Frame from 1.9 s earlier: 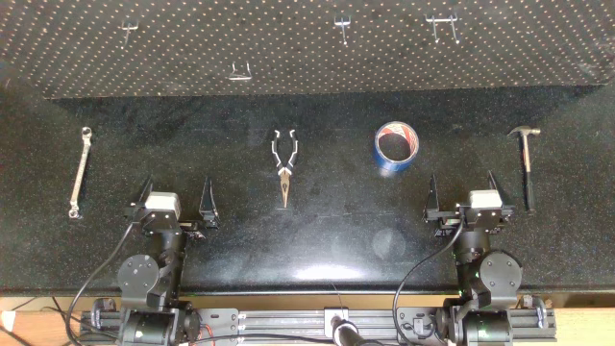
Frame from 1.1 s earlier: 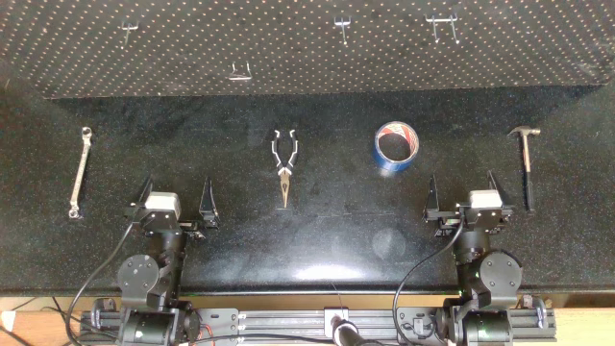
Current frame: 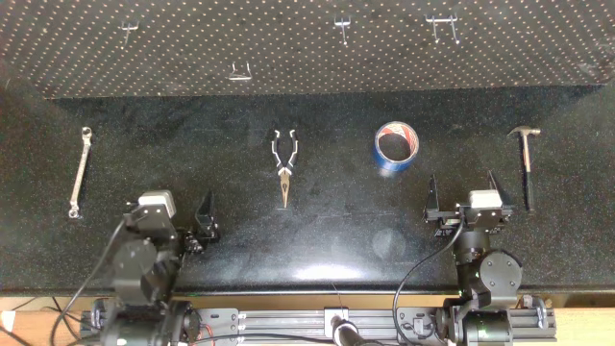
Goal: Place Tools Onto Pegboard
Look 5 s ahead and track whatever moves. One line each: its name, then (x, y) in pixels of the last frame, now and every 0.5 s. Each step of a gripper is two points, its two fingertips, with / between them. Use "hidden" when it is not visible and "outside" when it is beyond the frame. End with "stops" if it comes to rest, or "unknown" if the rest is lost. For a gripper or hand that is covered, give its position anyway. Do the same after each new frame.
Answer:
silver ring wrench: (81, 172) hidden (81, 172) (81, 172) (81, 172) (81, 172) (81, 172) (85, 172) (92, 171) (80, 164) (76, 152)
robot's left gripper: (160, 196)/(208, 192) (74, 196)/(135, 181) (48, 182)/(102, 174) (56, 172)/(105, 172) (57, 177)/(105, 177) (63, 189)/(110, 188) (68, 187)/(113, 184) (81, 185)/(102, 183) (92, 183)/(92, 183) (79, 176)/(79, 176) (75, 166)/(75, 166)

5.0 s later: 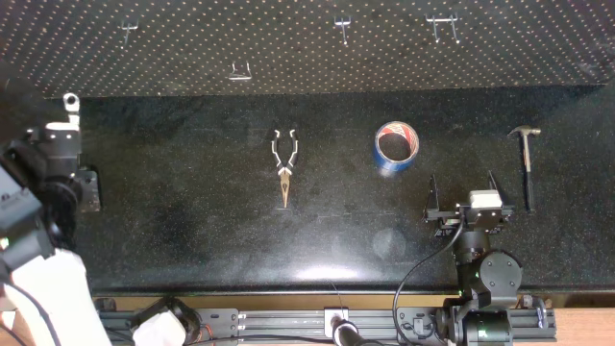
silver ring wrench: (76, 152) (88, 153) (116, 142) (111, 126) (121, 116) (127, 111) (125, 107) (126, 103) (127, 101) (127, 100) (124, 106)
robot's left gripper: (75, 166)/(75, 166) (88, 163)/(88, 163) (115, 151)/(116, 151) (112, 135)/(112, 135) (121, 128)/(121, 128) (127, 120)/(128, 120) (124, 115)/(125, 115) (127, 115)/(128, 115) (127, 111)/(128, 111) (125, 111)/(126, 111) (120, 121)/(121, 121)

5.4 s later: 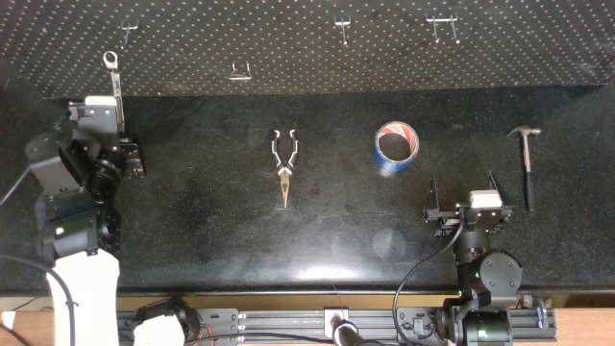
silver ring wrench: (121, 111) (125, 110) (128, 106) (130, 104) (131, 101) (130, 96) (131, 92) (133, 92) (144, 65) (146, 58) (146, 58)
robot's left gripper: (121, 121)/(122, 121) (132, 123)/(133, 123) (128, 116)/(129, 116) (133, 111)/(133, 111) (131, 113)/(132, 113) (132, 110)/(133, 110) (131, 102)/(131, 102) (133, 104)/(134, 104) (112, 102)/(154, 102) (109, 102)/(159, 101) (154, 151)/(201, 150)

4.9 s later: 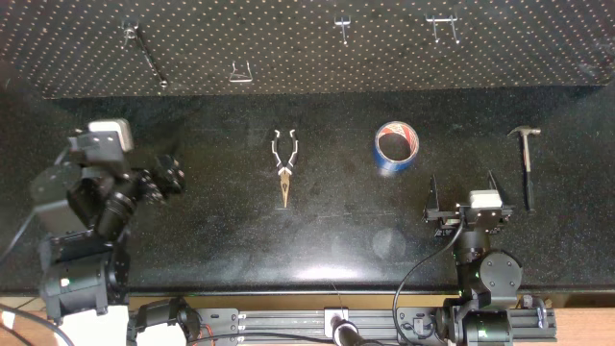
black and white needle-nose pliers: (284, 165) (284, 165) (284, 165) (284, 165) (284, 165) (284, 165) (284, 165) (284, 165) (284, 165) (283, 163) (278, 149)
robot's left gripper: (124, 139)/(176, 136) (208, 154)/(254, 150) (249, 167)/(298, 162) (258, 149)/(303, 141) (263, 149)/(307, 147) (264, 153)/(307, 151) (261, 150)/(304, 150) (262, 151)/(304, 151) (271, 147)/(298, 147) (273, 147)/(297, 147) (273, 131)/(298, 131)

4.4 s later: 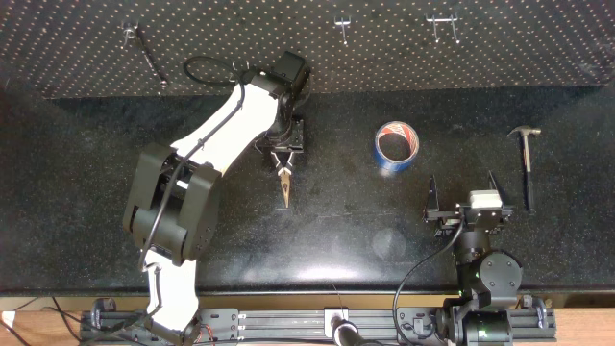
black and white needle-nose pliers: (283, 165) (279, 152) (275, 138) (233, 87) (214, 78) (209, 73) (221, 69) (227, 70) (227, 72) (233, 72) (237, 72)
robot's left gripper: (273, 147)/(297, 147) (273, 138)/(297, 138) (268, 120)/(294, 120) (210, 70)/(244, 68) (189, 53)/(224, 52) (186, 50)/(219, 44) (203, 51)/(234, 46) (206, 51)/(236, 46) (205, 55)/(235, 50) (212, 57)/(240, 52) (217, 58)/(245, 54)

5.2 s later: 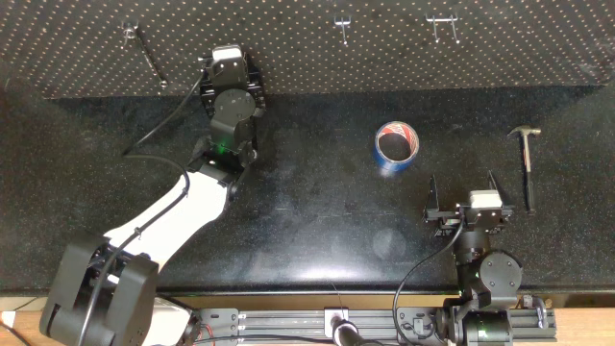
robot's left gripper: (217, 58)/(245, 54) (206, 56)/(257, 47) (195, 59)/(252, 56) (136, 158)/(195, 160) (152, 162)/(205, 170) (173, 176)/(220, 180) (173, 176)/(220, 180) (149, 178)/(197, 174) stops
robot's right gripper: (430, 176)/(483, 172) (430, 176)/(483, 172) (430, 176)/(483, 172) (431, 176)/(483, 172) (431, 176)/(483, 172) (431, 176)/(483, 172) (431, 176)/(483, 172) (431, 177)/(480, 177) (388, 120)/(428, 132) (362, 122)/(405, 132) (354, 133)/(396, 140)

